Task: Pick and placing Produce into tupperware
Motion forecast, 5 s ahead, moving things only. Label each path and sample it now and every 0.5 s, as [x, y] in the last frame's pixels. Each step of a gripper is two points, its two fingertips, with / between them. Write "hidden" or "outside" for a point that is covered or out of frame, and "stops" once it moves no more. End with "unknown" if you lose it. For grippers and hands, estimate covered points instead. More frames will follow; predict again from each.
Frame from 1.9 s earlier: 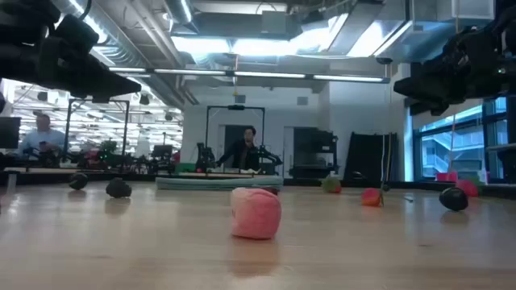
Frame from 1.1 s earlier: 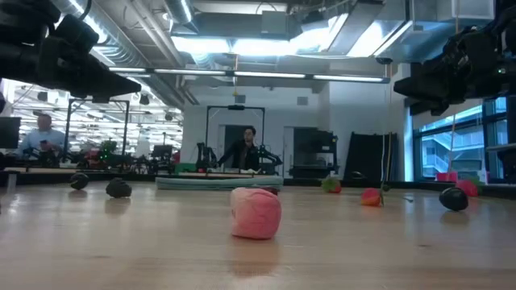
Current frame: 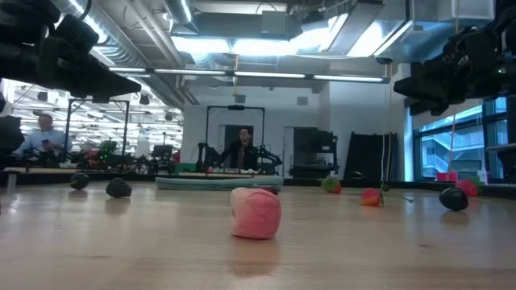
robot's left gripper: [140, 89]/[140, 89] [140, 89]/[140, 89] [140, 89]/[140, 89] [140, 89]/[140, 89] [144, 76]/[144, 76] [147, 74]/[146, 68] [147, 62]/[146, 52] [136, 88]/[134, 78] [95, 148]/[111, 138] [70, 170]/[90, 167] [68, 181]/[88, 180]

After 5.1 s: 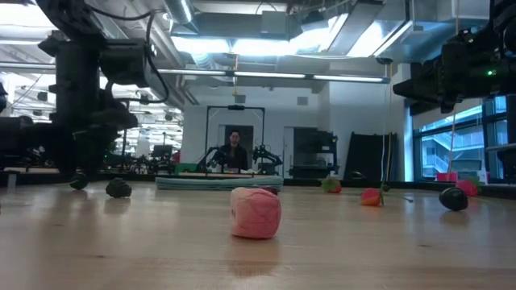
dark oval fruit with stem: [78, 181] [78, 181] [77, 181] [84, 170] hidden hidden hidden hidden hidden hidden hidden
robot's left gripper: [73, 183]/[92, 181] [64, 191]/[83, 192] [70, 191]/[83, 192] [73, 189]/[84, 189] [89, 95]/[98, 86] outside outside outside outside [143, 77]/[147, 63] [163, 94]/[167, 74]

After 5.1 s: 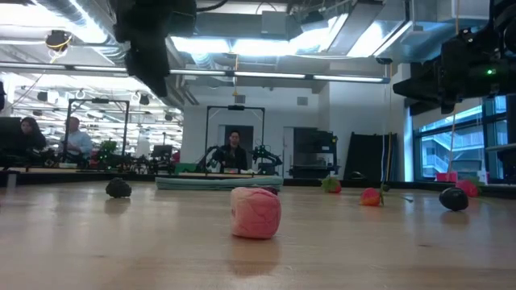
bumpy blackberry: [119, 188] [119, 188] [119, 188] [119, 188] [115, 185] [75, 146] [20, 45] hidden hidden hidden hidden
robot's left gripper: [164, 99]/[165, 80] [144, 153]/[137, 146] [133, 177]/[125, 175] [127, 196]/[118, 197] [120, 196]/[116, 196] [75, 160]/[69, 157] outside outside outside outside [6, 56]/outside

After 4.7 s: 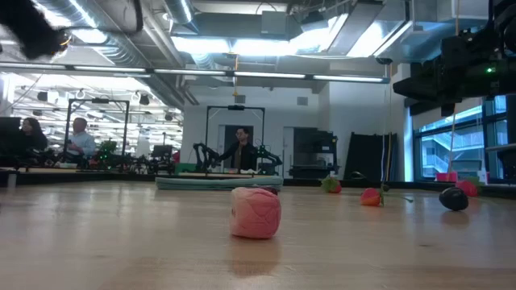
robot's left gripper: outside [81, 58]/[68, 33] [75, 147]/[28, 136] [55, 142]/outside [42, 140]/outside [29, 196]/outside [16, 220]/outside outside outside outside outside

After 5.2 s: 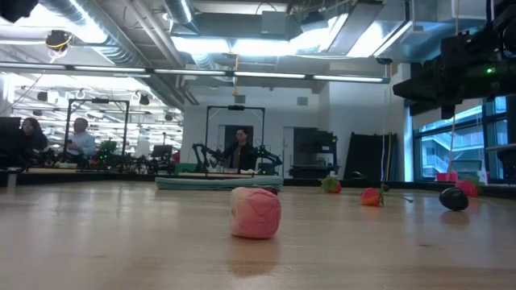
pink plush fruit: [256, 213] [256, 213] [256, 213] [256, 213] [256, 213] [256, 213] [256, 213] [256, 213] [260, 214] [268, 214] [164, 149]
robot's left gripper: outside outside outside outside [174, 1]/outside [264, 108]/[265, 68] [252, 196]/[253, 193] [262, 189]/[268, 187] [282, 225]/[294, 229] [279, 230]/[287, 234] [192, 155]/[188, 150]

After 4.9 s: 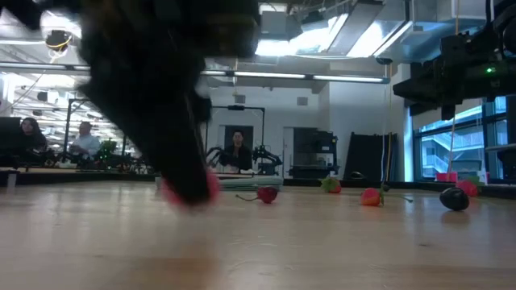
pink plush fruit: [190, 184] [58, 8] hidden hidden hidden hidden hidden hidden hidden hidden hidden
robot's left gripper: [212, 194]/[209, 192] [55, 33]/[49, 19] outside outside outside [185, 63]/[183, 36] [225, 88]/[240, 76] [237, 128]/[244, 115] [261, 155]/[265, 153] [270, 186]/[274, 188] [276, 199]/[279, 203]

